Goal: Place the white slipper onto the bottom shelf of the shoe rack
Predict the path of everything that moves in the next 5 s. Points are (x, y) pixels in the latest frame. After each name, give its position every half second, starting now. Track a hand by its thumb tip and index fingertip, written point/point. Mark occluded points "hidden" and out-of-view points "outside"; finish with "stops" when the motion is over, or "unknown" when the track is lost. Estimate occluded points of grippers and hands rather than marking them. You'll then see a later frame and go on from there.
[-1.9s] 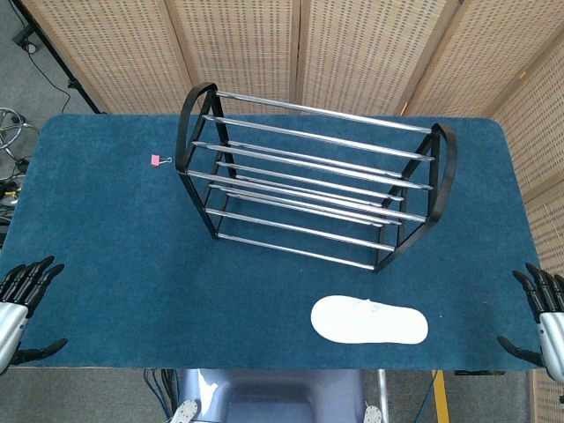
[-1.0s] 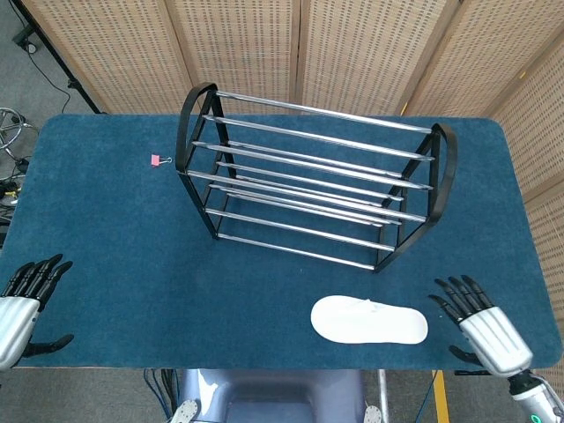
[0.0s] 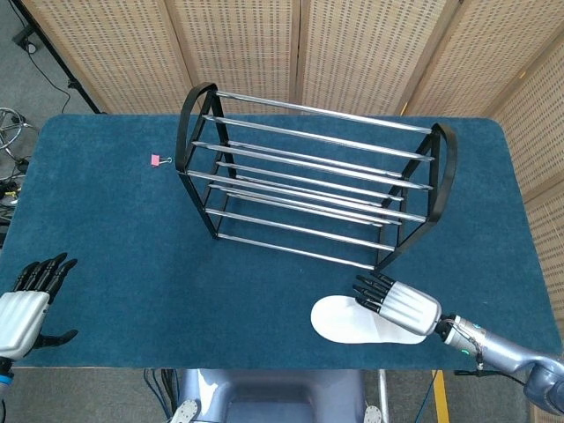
white slipper: (368, 321) (368, 321) (368, 321) (367, 330) (358, 320) (343, 312) (327, 297) (316, 292) (308, 287) (309, 280) (314, 266)
left robot hand: (78, 331)/(77, 260) (76, 331)/(76, 259) (76, 330)/(75, 259) (77, 331)/(76, 260) (78, 333)/(78, 262) (78, 333)/(77, 261) (74, 334)/(72, 261) (74, 334)/(72, 261) (72, 333)/(69, 260) (70, 333)/(65, 259) (67, 332)/(60, 258)
right robot hand: (377, 310)/(356, 300) (366, 316)/(345, 307) (360, 319)/(339, 315) (361, 324)/(343, 322) (356, 314)/(341, 305) (345, 306)/(328, 292) (333, 294)/(318, 276) (324, 287)/(313, 269) (317, 280)/(308, 263) (316, 271)/(309, 254) (320, 257)/(317, 238)

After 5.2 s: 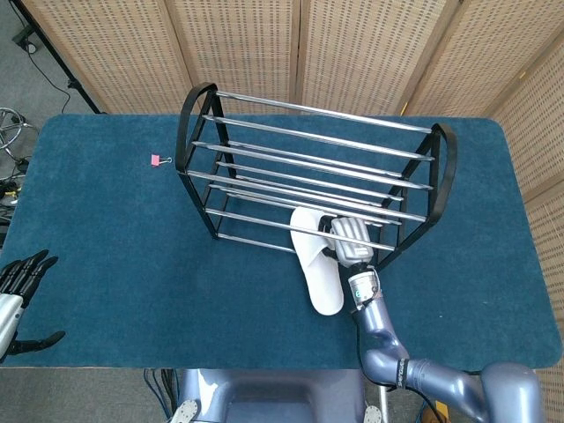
white slipper: (316, 260) (320, 250) (325, 240) (329, 235) (329, 234) (328, 235) (325, 237) stops
right robot hand: (323, 250)/(321, 231) (325, 241)/(324, 225) (331, 232)/(334, 217) (333, 228)/(337, 209) (332, 227)/(337, 207) (329, 229)/(334, 204) (323, 233)/(328, 203) (318, 239)/(321, 208) (318, 243)/(319, 213) (323, 254)/(321, 224) (336, 294)/(325, 264)

